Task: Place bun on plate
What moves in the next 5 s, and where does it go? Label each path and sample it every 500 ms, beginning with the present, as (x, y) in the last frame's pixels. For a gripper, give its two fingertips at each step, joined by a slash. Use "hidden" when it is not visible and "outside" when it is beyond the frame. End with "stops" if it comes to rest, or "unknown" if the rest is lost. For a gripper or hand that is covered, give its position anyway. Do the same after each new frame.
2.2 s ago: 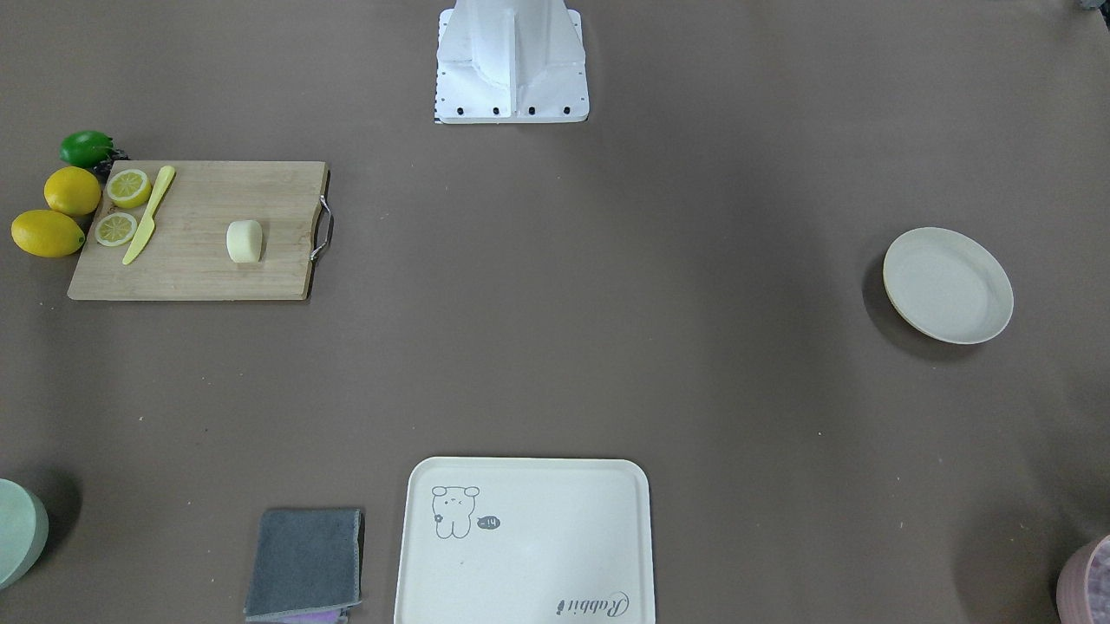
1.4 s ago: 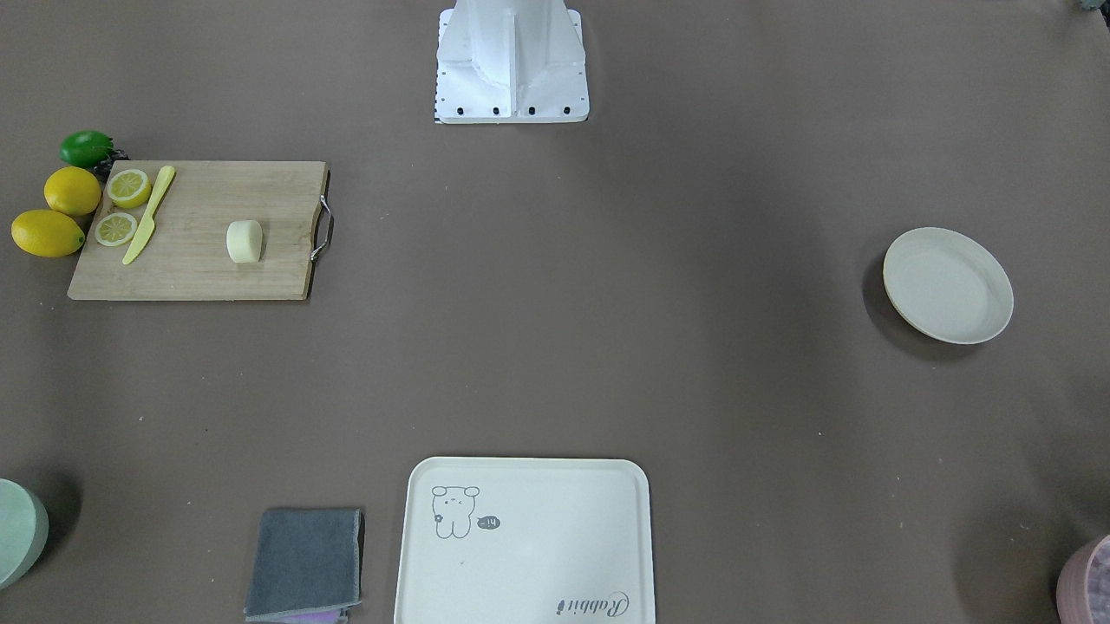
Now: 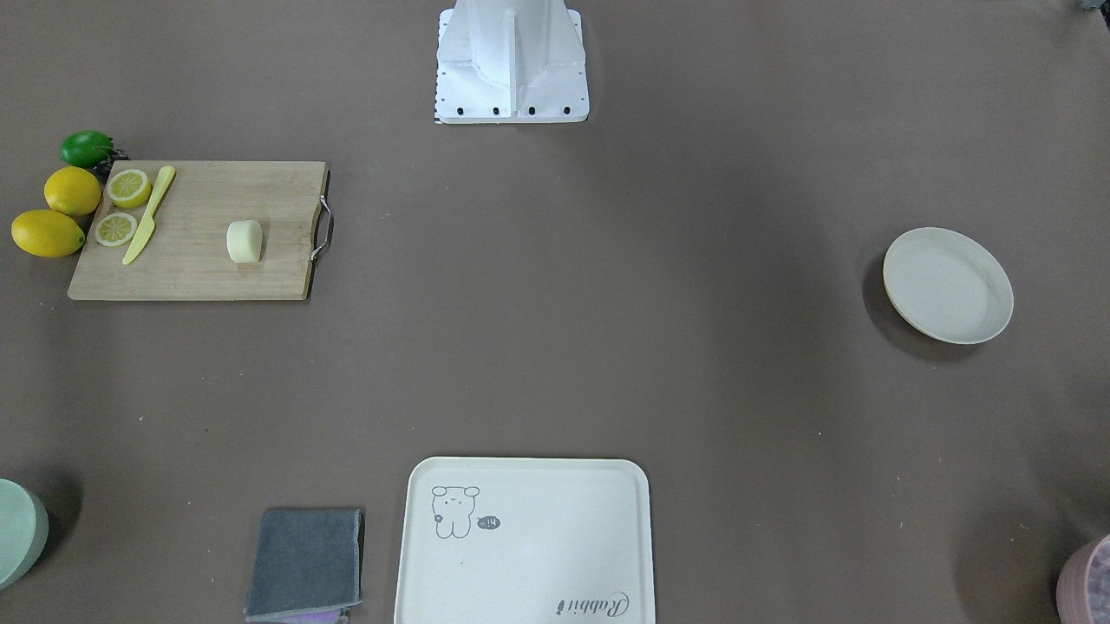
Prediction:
round white plate: (949, 284) (949, 284) (949, 284) (949, 284) (949, 284) (949, 284) (948, 284) (946, 283) (908, 292) (848, 307) (789, 323)
robot's left gripper: outside outside outside outside/(1059, 304) (1072, 312)/(1019, 291) (1038, 314)/(993, 294) (1013, 313)/(975, 295) (996, 307)/(988, 303) (1016, 326)/(1011, 324) (1017, 348)/(1014, 346) (888, 341)/(885, 340)

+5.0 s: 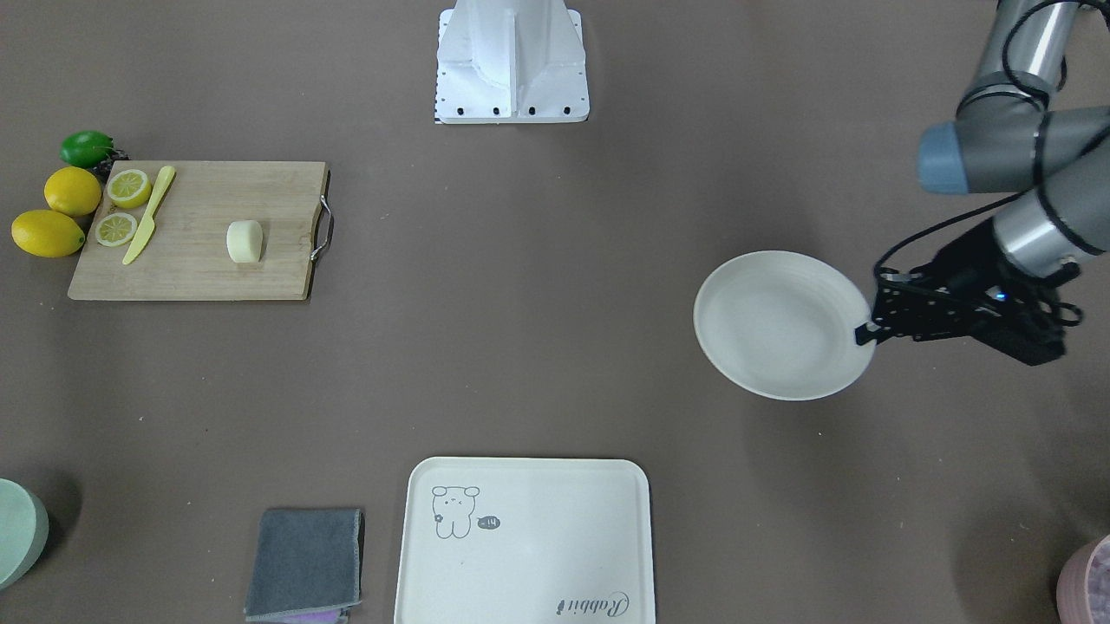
round white plate: (784, 324) (685, 301) (587, 277) (514, 260) stops
robot's left gripper: (868, 341)/(865, 339) (681, 328)/(678, 326) (601, 289)/(598, 288) (576, 268)/(569, 264) (628, 290)/(576, 270) (744, 333)/(685, 309) (850, 355)/(787, 330) (889, 352)/(824, 328) (909, 327)/(844, 303) (912, 326)/(847, 303) (920, 331)/(854, 310)
robot's right gripper: outside outside outside outside outside (53, 349)/outside (228, 290)/(156, 297) (239, 251)/(177, 260) (277, 246)/(219, 255) (281, 247)/(223, 254) (281, 247)/(237, 253)

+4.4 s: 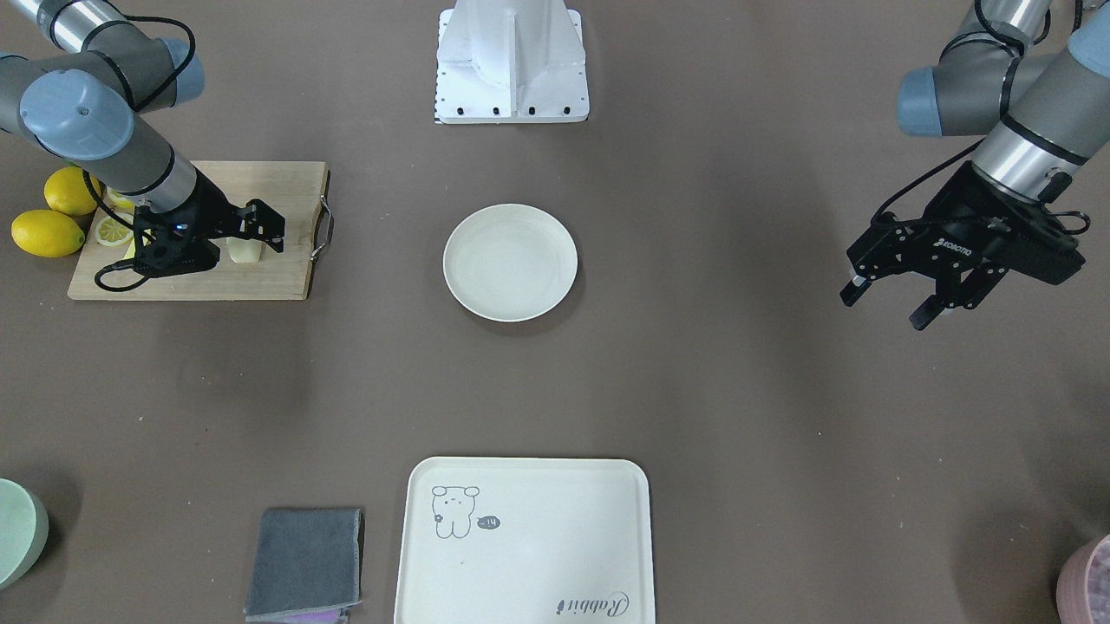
pale steamed bun: (245, 241) (252, 240) (271, 240) (312, 244) (352, 247) (408, 246) (472, 240) (493, 247) (513, 255) stops
robot's left gripper: (912, 325)/(847, 302) (915, 328)/(850, 307) (924, 334)/(858, 316) (915, 337)/(849, 320) (876, 332)/(814, 314) (832, 331)/(770, 311) (819, 335)/(756, 315) (819, 339)/(757, 319) (821, 339)/(759, 319) (896, 354)/(832, 339) (1080, 379)/(1015, 369)
robot's right gripper: (281, 248)/(223, 255) (282, 246)/(230, 253) (267, 252)/(258, 254) (271, 255)/(266, 256) (315, 266)/(311, 267) (407, 259)/(403, 260) (502, 250)/(499, 251) (521, 253)/(516, 255) (538, 245)/(502, 261) (507, 270)/(446, 293) (391, 323)/(320, 348)

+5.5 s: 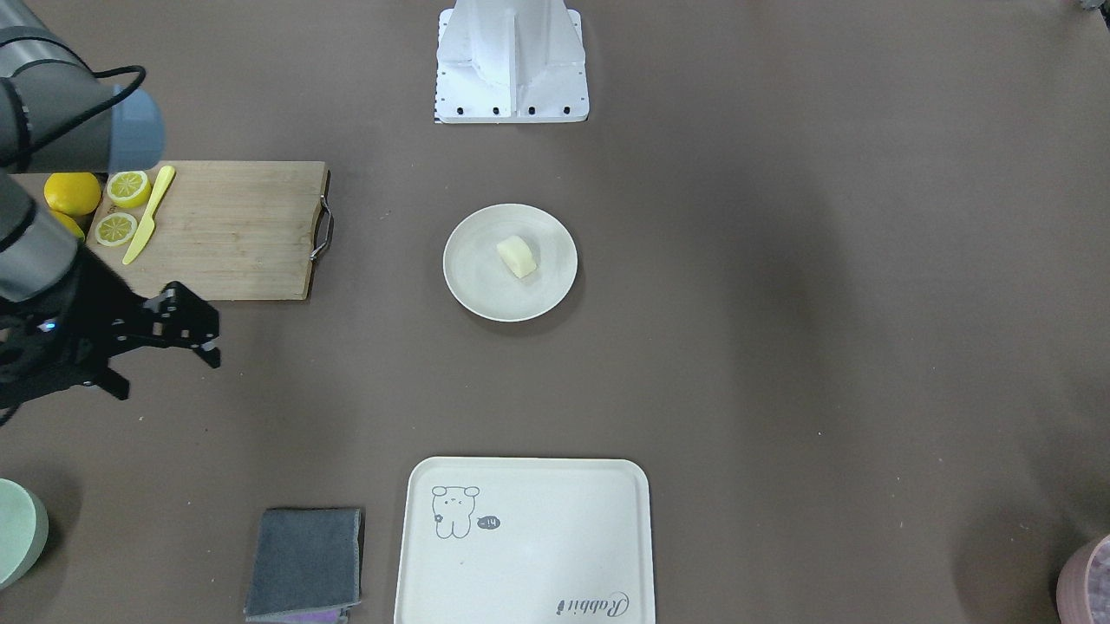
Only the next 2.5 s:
robot's right gripper: (216, 363)/(132, 391) outside outside outside outside outside

